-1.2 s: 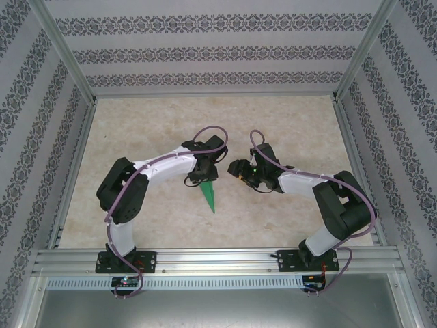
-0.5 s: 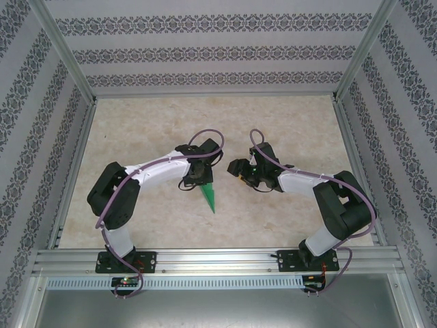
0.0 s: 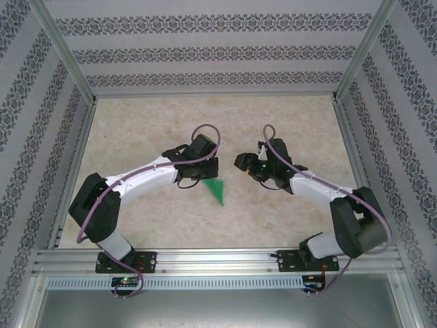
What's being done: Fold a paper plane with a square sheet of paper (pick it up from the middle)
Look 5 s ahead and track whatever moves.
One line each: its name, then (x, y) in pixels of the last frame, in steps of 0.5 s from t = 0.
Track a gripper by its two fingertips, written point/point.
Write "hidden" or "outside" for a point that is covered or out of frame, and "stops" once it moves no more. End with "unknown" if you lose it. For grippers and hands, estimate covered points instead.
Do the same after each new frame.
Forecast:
green paper plane: (212, 181) (227, 177) (223, 179) stops
robot's left gripper: (213, 172)/(214, 172) (219, 170)/(219, 169) (212, 175)/(212, 175) (211, 176)/(211, 176) (211, 176)/(212, 176) (211, 178)/(211, 178) stops
robot's right gripper: (234, 163)/(243, 170) (239, 163)/(248, 170) (225, 176)/(235, 181) (219, 180)/(230, 185) (215, 180)/(225, 185) (218, 181)/(229, 187) (218, 181)/(230, 187) (218, 186)/(229, 191) (216, 189)/(223, 191) (217, 189)/(222, 191) (221, 190)/(221, 190)

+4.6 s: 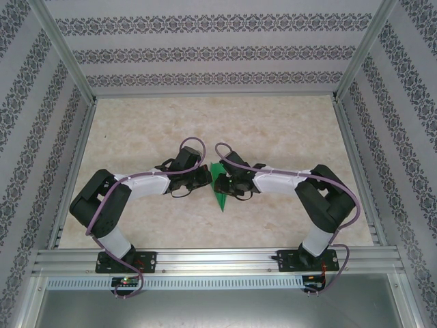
green paper plane: (219, 182) (221, 179) (222, 178) stops
robot's left gripper: (210, 179)/(210, 179) (209, 180)/(211, 179) (194, 169)/(201, 166) (187, 172)/(194, 168) (187, 174)/(194, 170) (186, 175)/(193, 172) (181, 169)/(189, 165) (126, 163)/(150, 152) (104, 165)/(128, 156) (118, 157)/(142, 153) (126, 153)/(150, 152)
robot's right gripper: (217, 190)/(222, 191) (222, 189)/(222, 189) (222, 178)/(224, 178) (223, 184)/(228, 184) (224, 184)/(228, 184) (223, 183)/(229, 183) (223, 153)/(239, 153) (290, 149)/(316, 155) (287, 143)/(311, 145) stops

